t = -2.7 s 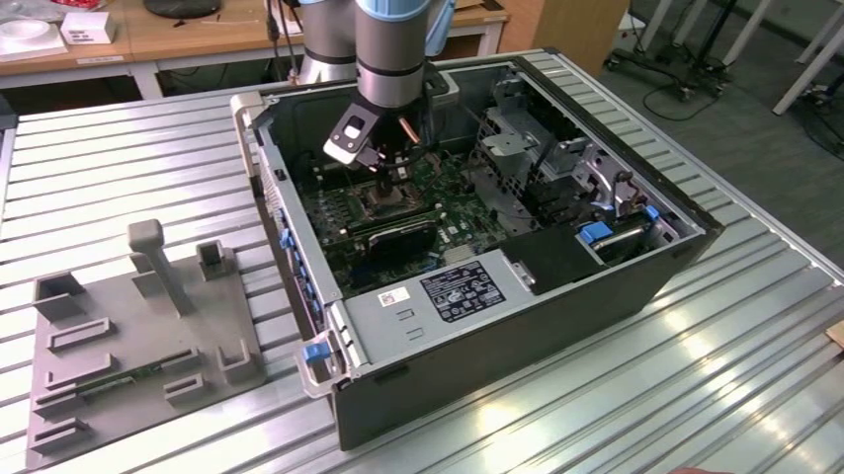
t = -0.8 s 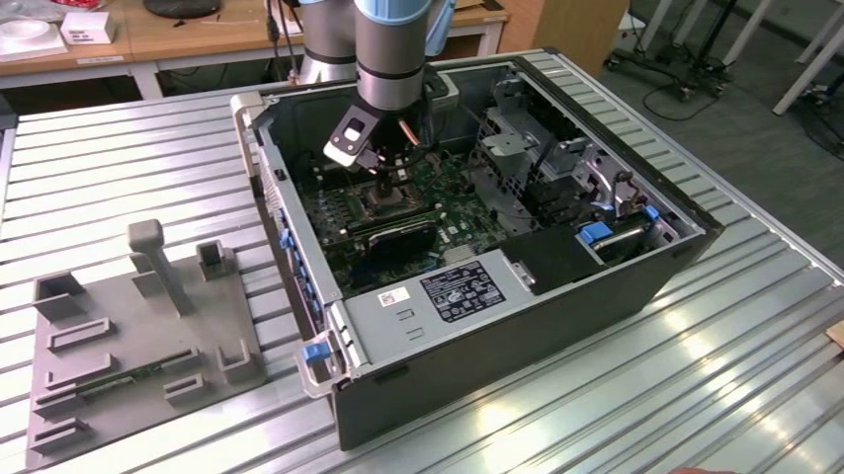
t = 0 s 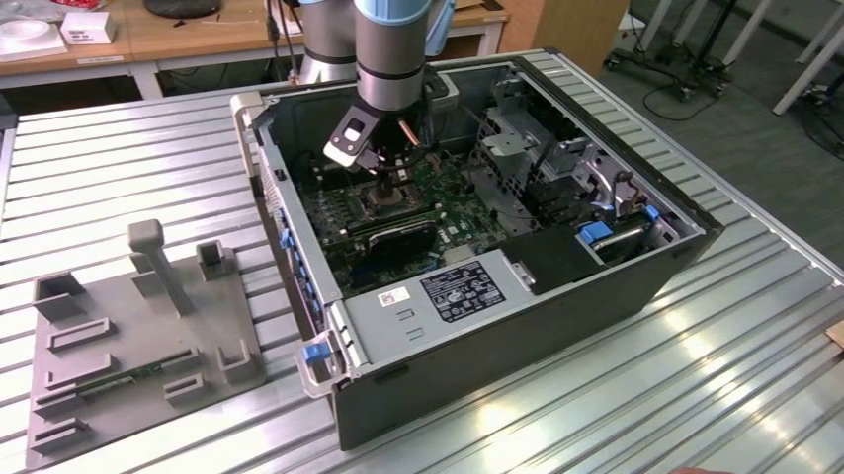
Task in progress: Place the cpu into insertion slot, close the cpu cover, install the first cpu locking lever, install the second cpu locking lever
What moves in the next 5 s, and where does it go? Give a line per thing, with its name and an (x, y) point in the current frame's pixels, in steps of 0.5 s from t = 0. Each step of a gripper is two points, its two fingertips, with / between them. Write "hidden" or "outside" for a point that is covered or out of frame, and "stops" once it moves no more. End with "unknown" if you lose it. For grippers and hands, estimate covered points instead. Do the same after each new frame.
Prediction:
gripper: (387, 200)/(387, 200) (387, 199)/(387, 199) (387, 194)/(387, 194) (388, 186)/(388, 186) (388, 181)/(388, 181) stops

